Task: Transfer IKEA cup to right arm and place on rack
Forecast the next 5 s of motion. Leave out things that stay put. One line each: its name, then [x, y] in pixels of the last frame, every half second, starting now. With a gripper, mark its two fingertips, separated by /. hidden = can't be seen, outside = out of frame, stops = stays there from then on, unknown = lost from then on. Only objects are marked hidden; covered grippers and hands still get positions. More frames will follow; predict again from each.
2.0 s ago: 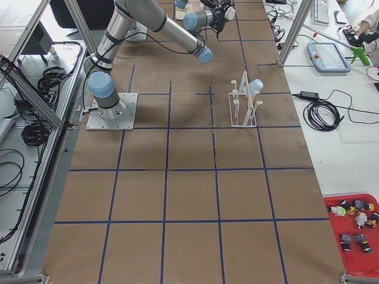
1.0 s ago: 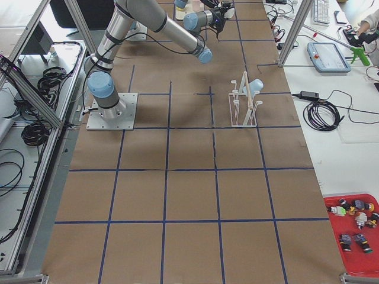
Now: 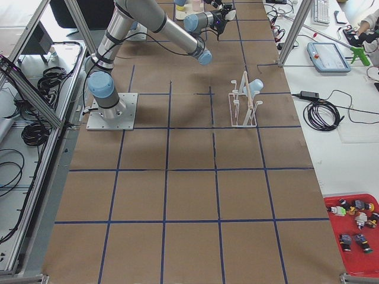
white cup: [230, 15] [235, 20] [239, 29] [245, 39] [252, 52] [259, 65] [262, 75] [261, 83] [262, 90] [265, 92] [267, 94]
robot's left gripper: [224, 8]/[218, 8] [221, 1]/[216, 1] [223, 3]/[222, 3] [223, 2]/[226, 4] outside outside outside outside stops
robot's right gripper: [235, 10]/[231, 20] [239, 15]/[235, 24] [245, 20]/[243, 32] [249, 30]/[250, 42] [259, 40]/[262, 51] [268, 57]/[270, 66] [270, 68]/[272, 77] [269, 74]/[270, 83] [268, 81]/[269, 91] [273, 84]/[274, 93] [275, 85]/[276, 95]

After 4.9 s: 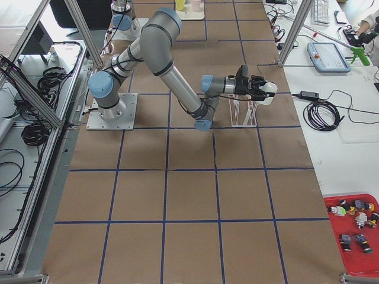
white cup: [267, 93] [266, 95] [264, 98] [262, 102] [259, 106] stops
robot's right gripper: [274, 85]/[276, 94] [274, 88]/[275, 97] [272, 88]/[273, 97] [271, 87]/[273, 98] [271, 83]/[273, 96] [276, 72]/[279, 85] [274, 61]/[276, 75] [255, 60]/[255, 74] [220, 56]/[219, 71] [197, 45]/[196, 59] [189, 39]/[191, 51]

